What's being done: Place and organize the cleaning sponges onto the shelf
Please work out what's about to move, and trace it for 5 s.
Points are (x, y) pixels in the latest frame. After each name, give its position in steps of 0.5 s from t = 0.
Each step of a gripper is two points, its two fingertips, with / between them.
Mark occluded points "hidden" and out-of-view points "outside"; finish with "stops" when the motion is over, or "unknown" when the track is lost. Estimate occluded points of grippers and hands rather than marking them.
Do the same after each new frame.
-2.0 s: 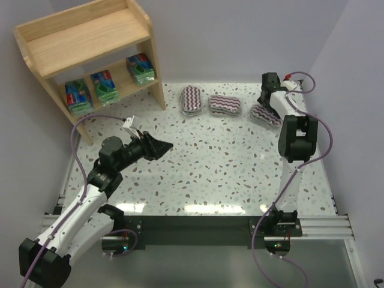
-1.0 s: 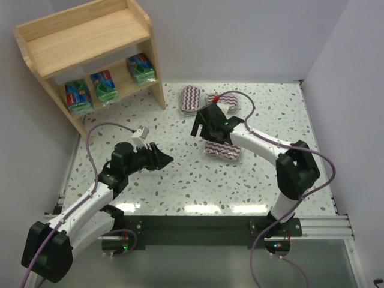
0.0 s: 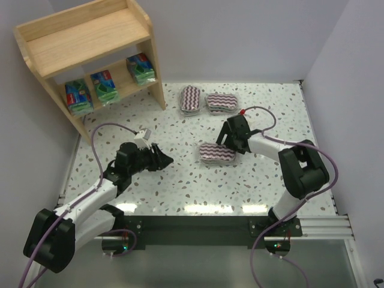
purple zigzag sponge pack: (217, 154) (194, 167) (186, 169) (184, 171) (183, 172) (181, 164) (161, 113) (102, 62) (54, 41) (43, 34) (48, 37)
robot's left gripper: (166, 159)/(172, 159) (167, 163)/(174, 163) (161, 176)/(169, 174) (161, 183)/(169, 179) (165, 179)/(173, 174) (169, 173)/(169, 173) (154, 130)/(154, 130) (98, 80)/(98, 80) (61, 60)/(61, 60) (44, 51)/(44, 51) (55, 54)/(53, 49)
robot's right gripper: (218, 142)/(234, 148) (187, 150)/(203, 153) (183, 149)/(199, 154) (185, 156)/(201, 161) (183, 159)/(199, 164) (185, 155)/(202, 159) (229, 117)/(247, 127) (228, 127)/(247, 135) (227, 130)/(246, 137) stops

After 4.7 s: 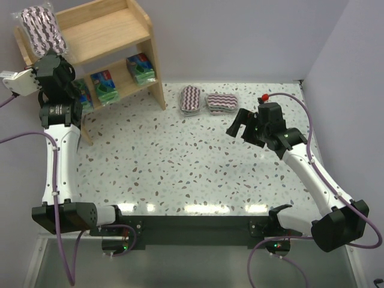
purple zigzag sponge pack: (43, 34) (53, 41) stops
purple zigzag sponge pack: (222, 103) (222, 103) (222, 103) (222, 103) (222, 103) (223, 111) (199, 139) (187, 149) (190, 151) (190, 153) (187, 163)
robot's left gripper: (50, 52)/(50, 52) (57, 59)/(49, 42) (56, 53)/(47, 30) (106, 88)/(113, 82) (153, 132)/(162, 134) (154, 145)/(165, 146) (171, 157)/(183, 157) (161, 154)/(176, 152) (167, 139)/(181, 138) (175, 139)/(187, 141) (171, 152)/(181, 153)
robot's right gripper: (227, 132)/(246, 138) (227, 132)/(246, 138) (227, 133)/(246, 139) (219, 122)/(238, 128) (216, 83)/(234, 90) (219, 105)/(236, 110) (192, 139)/(210, 140) (184, 158)/(201, 155) (189, 163)/(207, 158) (197, 162)/(215, 157) (203, 167)/(223, 163)

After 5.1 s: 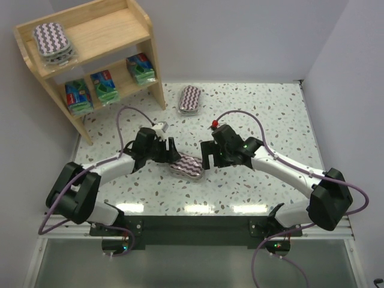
purple zigzag sponge pack: (187, 166) (187, 166) (187, 165) (188, 165) (186, 158) (162, 89) (130, 19) (90, 23) (77, 30) (85, 16) (97, 15)
robot's left gripper: (168, 156)/(180, 157) (161, 156)/(173, 155) (167, 161)/(177, 160) (173, 160)/(178, 160) (172, 154)/(172, 154) (147, 92)/(147, 92) (118, 35)/(118, 35) (89, 44)/(89, 44) (82, 53)/(82, 53) (87, 32)/(87, 32) (98, 34)/(98, 33)
robot's right gripper: (203, 166)/(223, 163) (202, 169)/(221, 166) (200, 169)/(219, 167) (199, 171)/(218, 169) (204, 165)/(223, 164) (216, 152)/(237, 152) (216, 152)/(237, 152) (217, 154)/(237, 153) (216, 154)/(236, 153) (215, 155)/(235, 154) (216, 158)/(235, 157)

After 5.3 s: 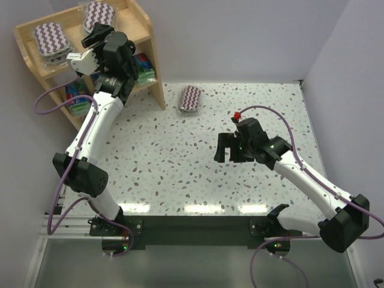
purple zigzag sponge pack: (100, 19) (102, 23) (108, 19) (101, 22) (103, 24) (105, 25) (103, 25) (105, 23) (114, 20) (121, 17) (121, 17)
robot's left gripper: (100, 38)/(95, 24) (105, 24)/(104, 9) (125, 13)/(130, 3) (119, 24)/(123, 15) (111, 26)/(117, 14) (100, 10)/(100, 10) (91, 28)/(91, 28) (90, 32)/(90, 32) (101, 26)/(101, 26) (105, 21)/(105, 21) (81, 26)/(81, 26)

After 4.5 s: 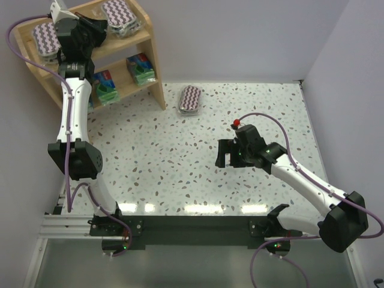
purple zigzag sponge pack: (190, 100) (190, 100) (190, 100) (190, 100) (189, 99) (184, 95) (185, 97) (181, 119) (177, 142) (173, 162) (178, 160)
robot's left gripper: (105, 21)/(105, 21) (81, 26)/(81, 26) (93, 28)/(93, 28) (112, 45)/(112, 45) (133, 113)/(133, 113) (136, 133)/(136, 133) (139, 140)/(139, 140) (148, 151)/(148, 151) (156, 159)/(156, 159) (157, 159)/(157, 159) (183, 144)/(183, 144)
robot's right gripper: (216, 164)/(235, 163) (216, 164)/(235, 163) (216, 164)/(235, 163) (210, 147)/(229, 149) (190, 109)/(206, 114) (184, 96)/(198, 103) (192, 101)/(195, 103) (206, 134)/(210, 137) (177, 165)/(186, 169) (177, 169)/(188, 170) (196, 166)/(210, 167)

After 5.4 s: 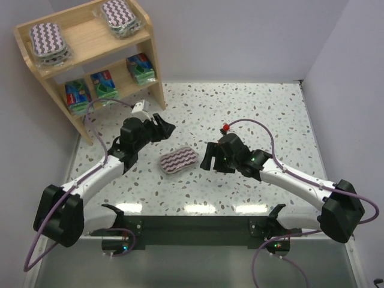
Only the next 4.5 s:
purple zigzag sponge pack: (179, 160) (179, 160) (179, 160) (178, 159) (176, 158) (175, 158) (170, 139) (150, 90) (122, 39) (89, 18)
robot's left gripper: (164, 128)/(174, 126) (151, 154)/(162, 149) (153, 165)/(162, 160) (157, 172)/(165, 167) (157, 170)/(165, 165) (162, 169)/(168, 165) (166, 163)/(166, 163) (157, 133)/(157, 132) (120, 59)/(120, 58) (97, 38)/(97, 37)
robot's right gripper: (201, 166)/(217, 167) (202, 166)/(221, 167) (204, 161)/(204, 161) (187, 160)/(187, 160) (187, 158)/(187, 158) (185, 158)/(185, 158) (187, 159)/(189, 159) (205, 132)/(220, 129) (210, 137)/(227, 135) (210, 139)/(227, 137)

